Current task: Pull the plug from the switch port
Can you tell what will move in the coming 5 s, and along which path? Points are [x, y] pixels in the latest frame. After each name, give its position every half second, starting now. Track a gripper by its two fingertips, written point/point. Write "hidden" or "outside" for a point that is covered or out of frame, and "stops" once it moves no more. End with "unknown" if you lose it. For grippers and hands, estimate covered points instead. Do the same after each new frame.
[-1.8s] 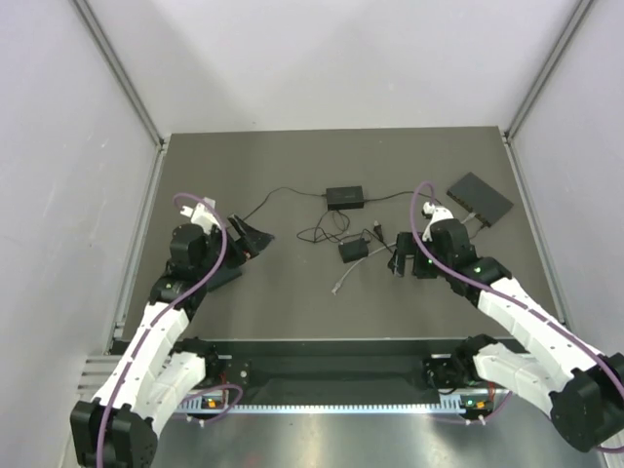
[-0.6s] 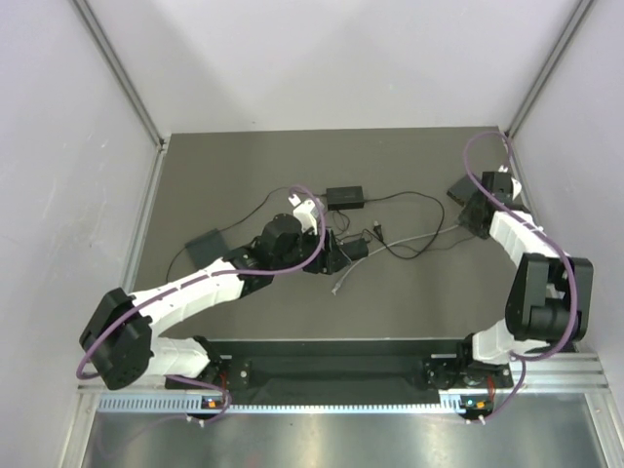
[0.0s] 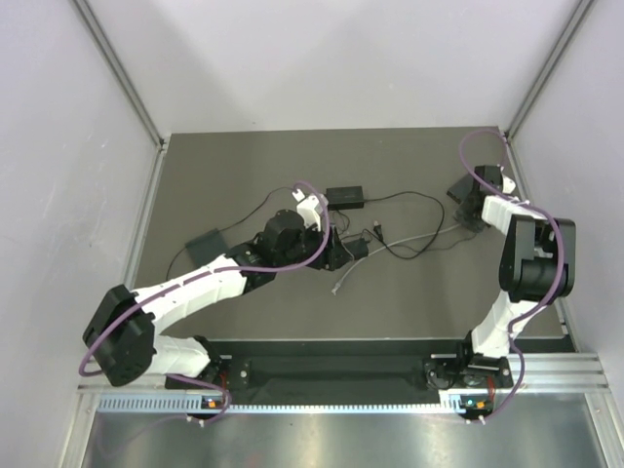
black power brick with cord: [345, 198] [345, 198] [345, 198] [345, 197] [331, 189] [312, 186] [276, 187] [257, 197] stops
robot's left gripper: [335, 253]/[352, 257] [332, 251]/[349, 255] [331, 250]/[348, 254] [331, 248]/[347, 252] [321, 242]/[338, 246] [307, 236]/[325, 238] [291, 234]/[309, 234] [287, 233]/[306, 232] [307, 244]/[325, 246] [324, 250]/[340, 252] [328, 249]/[343, 251]
robot's right gripper: [461, 220]/[469, 226] [440, 205]/[458, 214] [435, 202]/[451, 208] [432, 208]/[436, 210] [369, 154]/[369, 154] [315, 116]/[315, 116] [249, 132]/[249, 133] [252, 163]/[264, 167] [425, 150]/[440, 158] [482, 201]/[494, 212] [479, 220]/[488, 228]

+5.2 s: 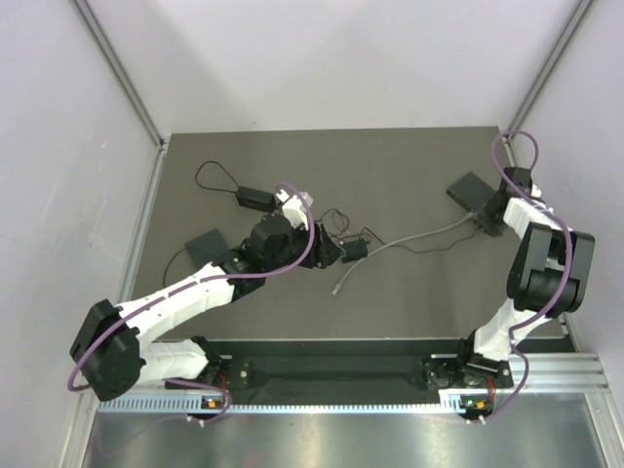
black network switch: [480, 199] [480, 199] [454, 213] [440, 218] [446, 217] [446, 217] [446, 217] [439, 217] [430, 217] stops
grey ethernet cable: [395, 243] [395, 243] [361, 244] [347, 251] [352, 246] [352, 246] [352, 246] [346, 251] [337, 259] stops
small black power adapter with cord: [353, 251] [353, 251] [338, 257] [325, 261] [325, 260] [325, 260] [325, 260] [321, 263] [316, 266] stops
robot's left gripper: [329, 249]/[344, 252] [329, 249]/[343, 251] [325, 243]/[339, 245] [340, 235]/[356, 238] [397, 199]/[409, 204] [402, 211]/[411, 213] [399, 222]/[409, 224] [398, 221]/[408, 223] [399, 222]/[408, 222] [404, 225]/[411, 225] [409, 227]/[414, 226]
robot's right gripper: [479, 225]/[486, 231] [474, 233]/[475, 234] [426, 241]/[427, 242] [410, 229]/[435, 236] [444, 212]/[469, 223] [447, 220]/[470, 232] [448, 203]/[476, 213] [432, 200]/[453, 208] [426, 203]/[449, 210] [426, 214]/[443, 219] [429, 212]/[440, 215]

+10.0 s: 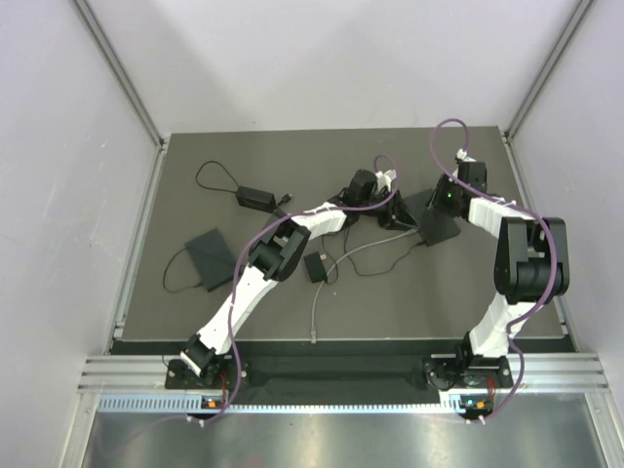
grey ethernet cable: [336, 261] [336, 261] [336, 261] [336, 261] [336, 261] [336, 262] [336, 263] [333, 265] [323, 270] [316, 274] [317, 272]
small black power adapter with cord: [315, 267] [315, 267] [315, 267] [315, 267] [315, 267] [315, 267] [315, 267] [312, 269] [307, 273] [301, 275] [299, 276]
robot's left gripper: [414, 229]/[417, 227] [414, 229]/[417, 227] [413, 229]/[417, 227] [414, 229]/[415, 228] [414, 229]/[415, 228] [413, 228]/[413, 227] [412, 228]/[413, 228] [410, 230]/[411, 229] [401, 236]/[402, 236] [383, 226]/[385, 226] [385, 217]/[387, 216]
robot's right gripper: [427, 207]/[434, 209] [427, 207]/[434, 209] [427, 207]/[434, 209] [428, 207]/[434, 209] [427, 215]/[437, 218] [421, 229]/[437, 229] [423, 232]/[437, 231] [423, 230]/[435, 229] [426, 226]/[438, 225] [419, 227]/[436, 227] [396, 238]/[415, 241]

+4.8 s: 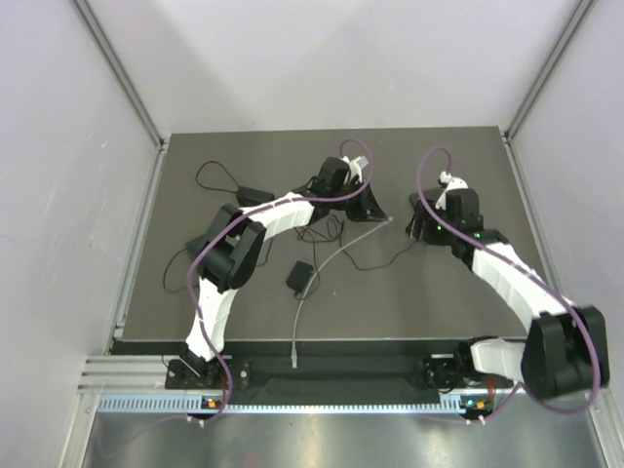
grey ethernet cable: [316, 273] [320, 270] [319, 275] [336, 284] [384, 262] [468, 240] hidden hidden [492, 203] stops
robot's left gripper: [385, 218]/[386, 218] [388, 211]/[389, 210] [393, 213]/[394, 212] [390, 210]/[392, 209] [347, 192]/[358, 187] [332, 190]/[342, 186] [343, 202]/[351, 198] [360, 209]/[367, 206] [369, 215]/[379, 212] [387, 200]/[395, 202] [395, 218]/[402, 223]
robot's right gripper: [409, 229]/[430, 232] [367, 245]/[380, 248] [352, 240]/[361, 242] [363, 242]/[363, 242] [411, 218]/[411, 218] [509, 183]/[509, 183] [499, 157]/[499, 157] [483, 162]/[485, 162] [465, 163]/[489, 165] [433, 188]/[461, 196] [426, 199]/[454, 206]

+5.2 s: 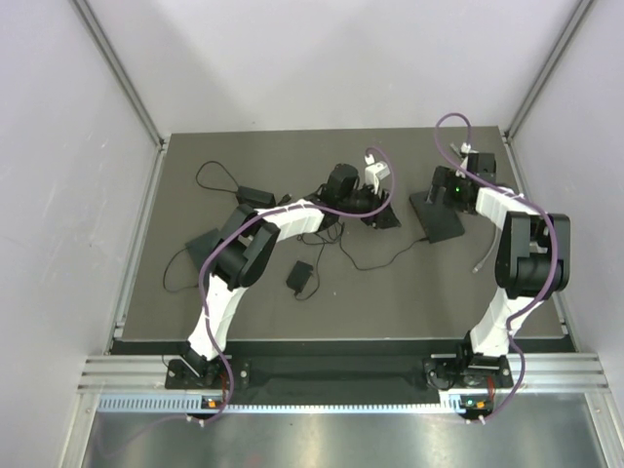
black network switch: [436, 214] [436, 214] [436, 214] [425, 216] [415, 218] stops
robot's left gripper: [394, 219]/[401, 224] [392, 219]/[400, 224] [391, 219]/[399, 224] [393, 224]/[399, 228] [390, 232]/[396, 236] [391, 240]/[395, 242] [392, 243]/[392, 243] [390, 240]/[390, 240] stops
robot's right gripper: [428, 201]/[456, 208] [432, 203]/[457, 209] [434, 207]/[459, 213] [419, 215]/[438, 220] [410, 215]/[432, 220] [409, 216]/[431, 220] [400, 221]/[429, 221] [406, 217]/[435, 217] [396, 227]/[415, 225] stops

